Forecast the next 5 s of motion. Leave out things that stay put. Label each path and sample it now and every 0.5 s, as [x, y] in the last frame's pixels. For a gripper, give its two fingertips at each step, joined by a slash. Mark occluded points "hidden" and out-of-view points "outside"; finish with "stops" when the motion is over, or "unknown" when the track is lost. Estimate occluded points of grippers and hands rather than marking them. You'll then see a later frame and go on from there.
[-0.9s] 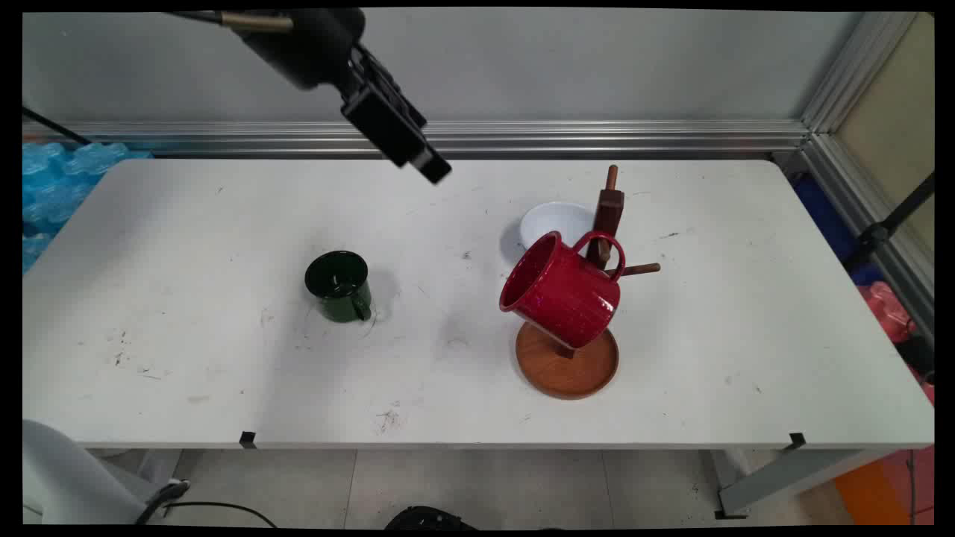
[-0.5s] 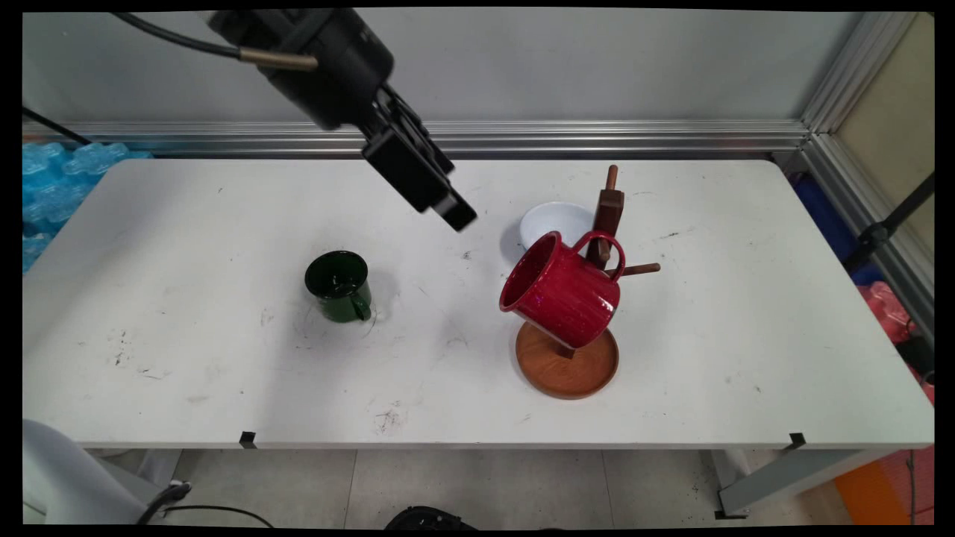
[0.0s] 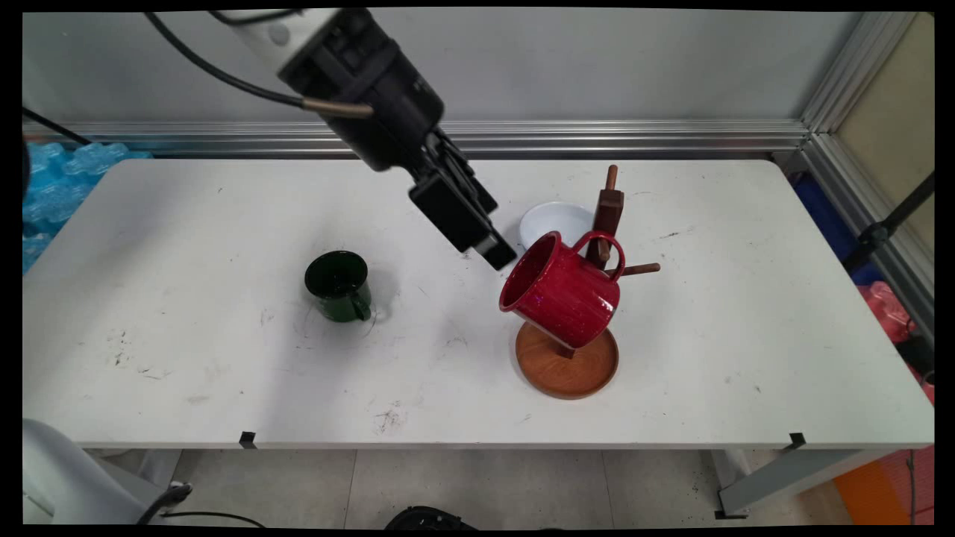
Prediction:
red enamel mug: [564, 289] [564, 289] [564, 289] [565, 290] [568, 292] [570, 293] [574, 291] [577, 289] [579, 291] [566, 291] [517, 281]
robot gripper: [506, 261]/[480, 231] [530, 299]/[514, 263] [543, 320]/[532, 283] [552, 332]/[545, 298] [558, 328]/[552, 305] [563, 325]/[559, 312] [566, 323]/[563, 314] [564, 323]/[561, 314] [561, 328]/[558, 319] [545, 331]/[542, 321] [495, 322]/[493, 312]

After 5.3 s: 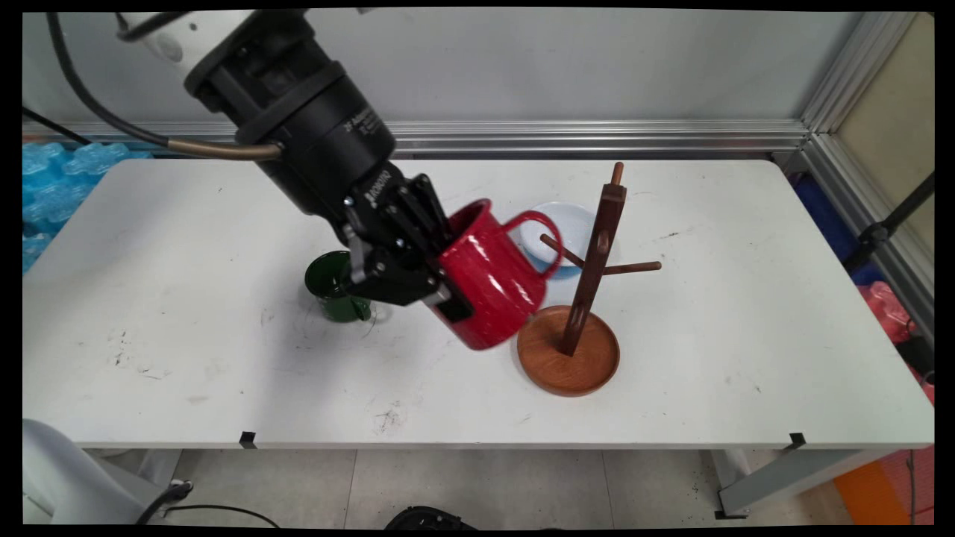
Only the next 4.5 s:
red enamel mug: [486, 274] [433, 235] [402, 187] [385, 154] [377, 152] [366, 160] [359, 173] [359, 187] [365, 198] [371, 205]
robot gripper: [464, 315]/[463, 304] [415, 273]/[414, 264] [387, 221]/[387, 214] [372, 186]/[372, 179] [363, 181]/[363, 175] [351, 187]/[353, 181] [342, 197]/[345, 192] [342, 208]/[345, 204] [346, 217]/[350, 213] [352, 225]/[356, 220]

